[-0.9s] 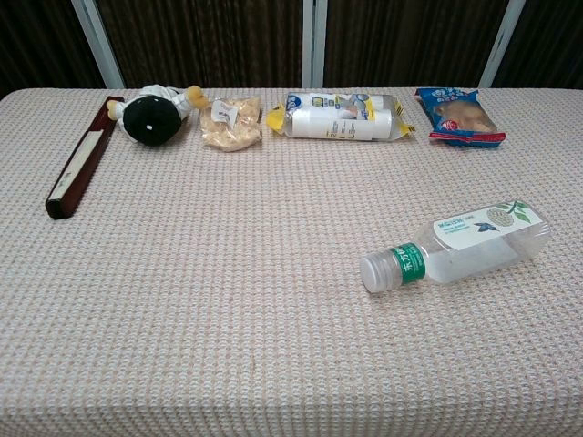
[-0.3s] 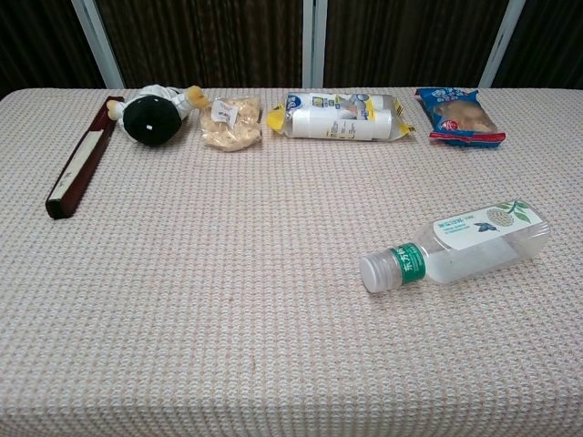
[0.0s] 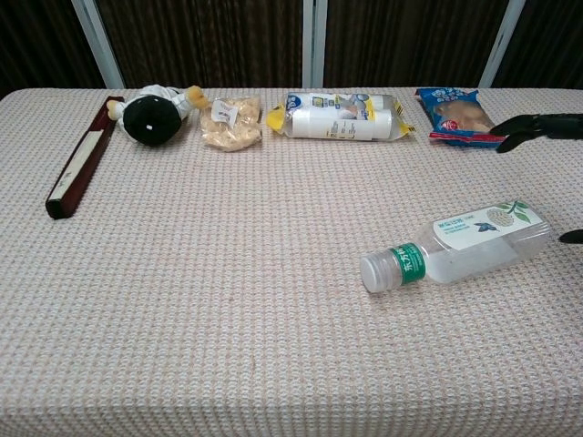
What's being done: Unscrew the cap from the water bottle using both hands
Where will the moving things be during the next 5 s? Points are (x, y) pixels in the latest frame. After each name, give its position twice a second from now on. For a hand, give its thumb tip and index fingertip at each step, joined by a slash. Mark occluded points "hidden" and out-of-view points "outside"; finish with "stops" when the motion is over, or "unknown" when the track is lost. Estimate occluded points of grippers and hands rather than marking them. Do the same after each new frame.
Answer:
clear plastic bottle with green label: (462, 245) (462, 245) (462, 245) (433, 215) (367, 151) (289, 111) (274, 105) (266, 107) (265, 109) (267, 107) (261, 113)
translucent white bottle cap: (374, 273) (374, 273) (374, 273) (341, 225) (269, 109) (185, 43) (169, 34) (162, 34) (161, 38) (161, 35) (155, 44)
left robot hand: outside outside outside outside outside (70, 79)/(74, 17) (121, 66)/(125, 13) (148, 58)/(157, 16) (149, 51)/(164, 21) (148, 58)/(163, 18) (154, 42)/(156, 32)
right robot hand: (559, 239)/(497, 151) (499, 272)/(438, 204) (483, 270)/(438, 224) (451, 238)/(421, 191) (388, 181)/(365, 132) (310, 146)/(292, 102) (296, 141)/(280, 99) (288, 143)/(273, 101) (288, 145)/(272, 102) (290, 144)/(274, 101) (285, 149)/(269, 106)

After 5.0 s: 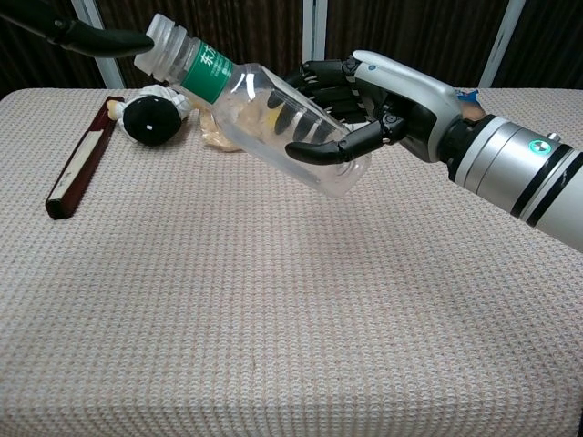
clear plastic bottle with green label: (261, 113) (264, 110) (265, 106) (260, 113) (271, 108) (271, 106) (268, 106) (265, 108) (265, 110) (300, 117) (375, 117)
translucent white bottle cap: (155, 44) (156, 35) (157, 31) (151, 40) (162, 33) (159, 30) (155, 33) (152, 35) (150, 34) (105, 30) (98, 159)
left robot hand: (154, 42)/(156, 32) (155, 55)/(159, 20) (151, 52)/(161, 17) (153, 47)/(152, 28) (131, 77)/(142, 24) (131, 69)/(149, 15) (140, 64)/(157, 14) (140, 59)/(157, 15) (138, 57)/(156, 15) (95, 55)/(111, 11) (89, 176)/(112, 144)
right robot hand: (285, 149)/(269, 106) (286, 146)/(271, 103) (288, 142)/(272, 100) (284, 148)/(268, 106) (295, 145)/(278, 102) (295, 144)/(277, 101) (293, 143)/(274, 100) (291, 145)/(271, 102) (291, 147)/(271, 105) (326, 149)/(304, 106) (396, 143)/(371, 100)

